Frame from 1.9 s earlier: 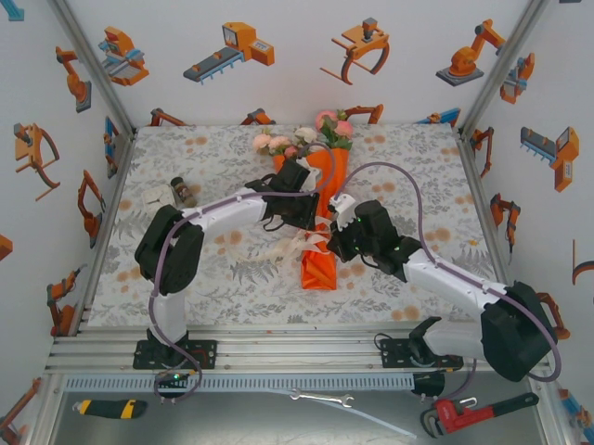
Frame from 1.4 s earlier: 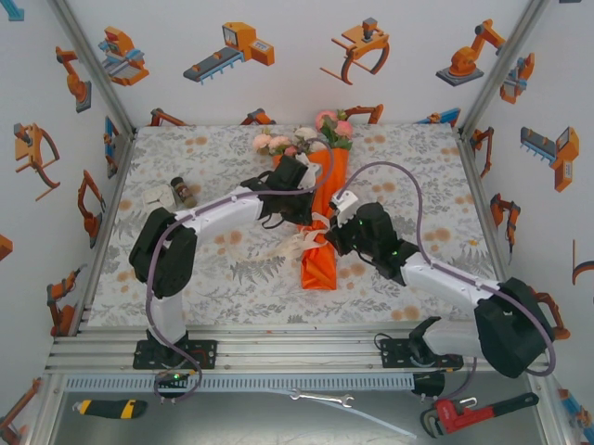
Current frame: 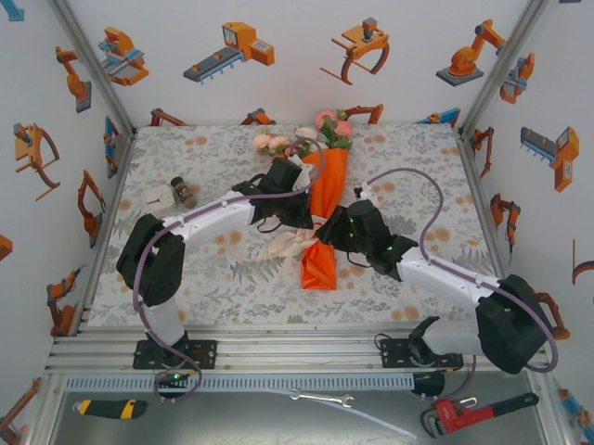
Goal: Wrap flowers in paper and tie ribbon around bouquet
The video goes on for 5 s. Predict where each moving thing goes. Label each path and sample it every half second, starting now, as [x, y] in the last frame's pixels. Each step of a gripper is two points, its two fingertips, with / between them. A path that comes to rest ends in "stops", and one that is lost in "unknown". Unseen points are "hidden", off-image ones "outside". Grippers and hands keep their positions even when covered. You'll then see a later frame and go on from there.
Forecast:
robot's left gripper: [313, 212]/[313, 212] [312, 211]/[312, 211] [313, 211]/[313, 211] [312, 215]/[312, 216] [306, 217]/[315, 219] [306, 215]/[313, 217] [302, 207]/[312, 212] [311, 216]/[311, 216] [310, 205]/[311, 205] [305, 203]/[306, 203] [301, 208]/[302, 208]
robot's right gripper: [327, 220]/[338, 225] [330, 223]/[335, 226] [324, 220]/[333, 224] [321, 215]/[322, 216] [324, 221]/[331, 222] [339, 224]/[348, 229] [340, 224]/[349, 230] [338, 226]/[347, 232] [313, 230]/[323, 237] [294, 249]/[305, 251] [294, 259]/[307, 264]

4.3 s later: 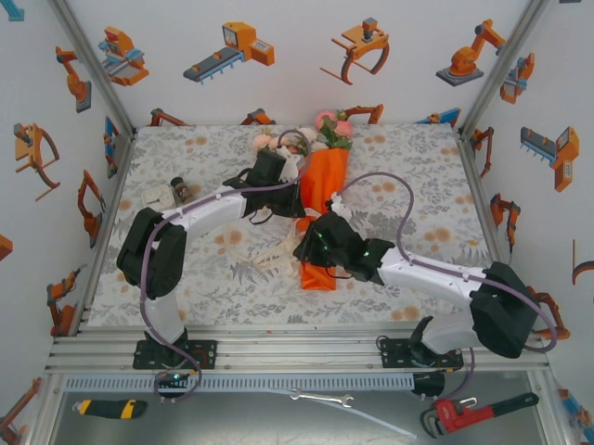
robot's left gripper: [305, 201]/[306, 201] [304, 204]/[304, 205] [301, 209]/[302, 209] [302, 208]/[303, 208] [303, 209]/[304, 209] [307, 207]/[307, 207] [309, 205]/[310, 205] [311, 204]/[312, 204] [311, 204]/[312, 204] [317, 205]/[319, 205] [315, 215]/[320, 215]
robot's right gripper: [304, 238]/[315, 241] [288, 259]/[299, 262] [300, 258]/[313, 263] [313, 253]/[324, 259] [317, 252]/[317, 252] [317, 232]/[317, 232] [327, 220]/[328, 220] [321, 220]/[330, 214] [324, 218]/[340, 208] [319, 216]/[329, 210] [322, 210]/[322, 210]

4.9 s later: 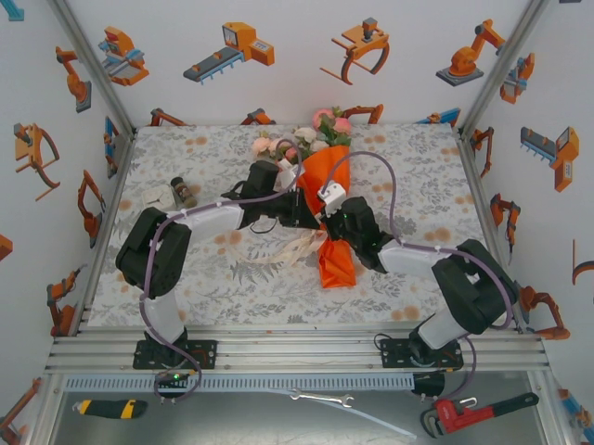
robot's left gripper: [317, 213]/[320, 213] [305, 211]/[315, 213] [303, 198]/[309, 199] [309, 205]/[318, 206] [316, 207]/[318, 207] [309, 204]/[309, 204] [302, 204]/[302, 204] [299, 197]/[299, 197] [296, 196]/[296, 196] [294, 191]/[294, 191] [288, 195]/[288, 195]
robot's right gripper: [322, 210]/[323, 209] [322, 212]/[322, 212] [323, 213]/[323, 213] [322, 213]/[322, 213] [320, 215]/[320, 215] [319, 216]/[329, 208] [315, 185]/[325, 182] [310, 213]/[319, 210] [308, 213]/[316, 211] [309, 208]/[312, 207] [328, 195]/[329, 194]

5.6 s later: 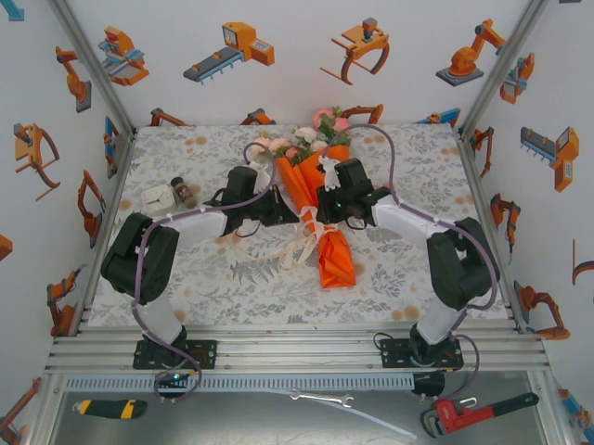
robot's left gripper: [294, 206]/[294, 206] [293, 206]/[293, 206] [293, 190]/[293, 190] [301, 181]/[301, 181] [313, 208]/[313, 208] [312, 204]/[312, 204] [313, 213]/[313, 213] [312, 215]/[312, 215] [311, 211]/[311, 211] [305, 221]/[313, 216] [292, 205]/[307, 203]
robot's right gripper: [317, 206]/[324, 204] [315, 203]/[324, 201] [321, 195]/[321, 195] [328, 195]/[328, 195] [330, 198]/[330, 198] stops

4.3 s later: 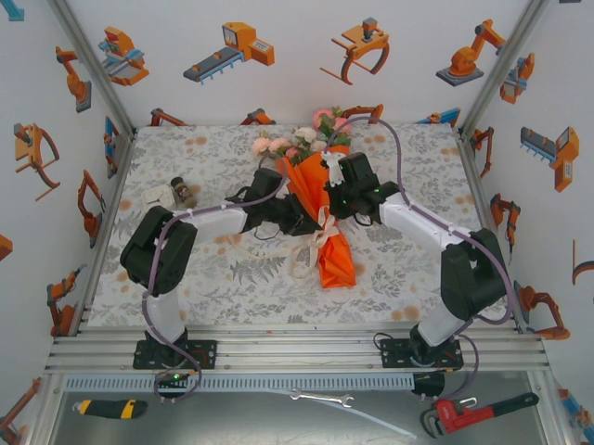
robot's left gripper: [310, 220]/[314, 216] [298, 211]/[310, 206] [280, 212]/[296, 211] [291, 214]/[301, 213] [290, 211]/[302, 212] [297, 213]/[297, 213] [299, 204]/[299, 204] [281, 207]/[294, 208] [296, 207]/[298, 207] [293, 199]/[293, 199] [294, 211]/[294, 211]
robot's right gripper: [330, 199]/[330, 199] [331, 200]/[331, 200] [330, 201]/[333, 200] [329, 199]/[338, 196] [327, 199]/[337, 198] [318, 218]/[330, 217] [319, 219]/[325, 218] [317, 219]/[324, 219] [317, 218]/[324, 218] [316, 214]/[322, 214] [312, 220]/[316, 219]

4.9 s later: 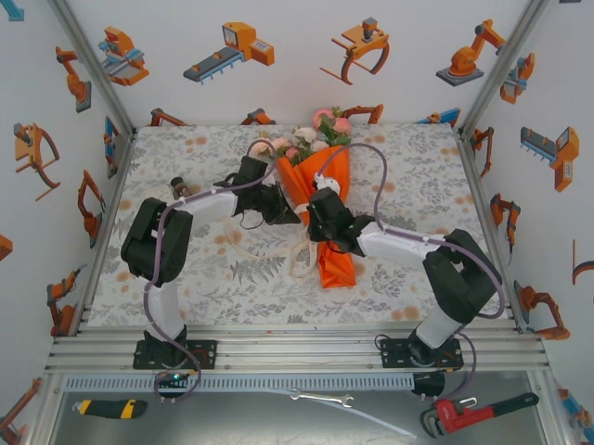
robot's left gripper: [294, 210]/[294, 210] [295, 212]/[295, 212] [294, 213]/[294, 213] [294, 211]/[294, 211] [289, 212]/[295, 208] [284, 206]/[295, 200] [298, 229]/[310, 229] [310, 222]/[315, 222] [312, 219]/[312, 219] [310, 206]/[310, 206] [312, 210]/[312, 210]
robot's right gripper: [313, 217]/[317, 217] [308, 219]/[314, 217] [301, 224]/[308, 220] [297, 219]/[301, 217] [302, 215]/[302, 215] [311, 222]/[311, 222] [319, 221]/[319, 221] [318, 222]/[318, 222] [317, 221]/[317, 221] [318, 254]/[318, 254] [323, 236]/[323, 236]

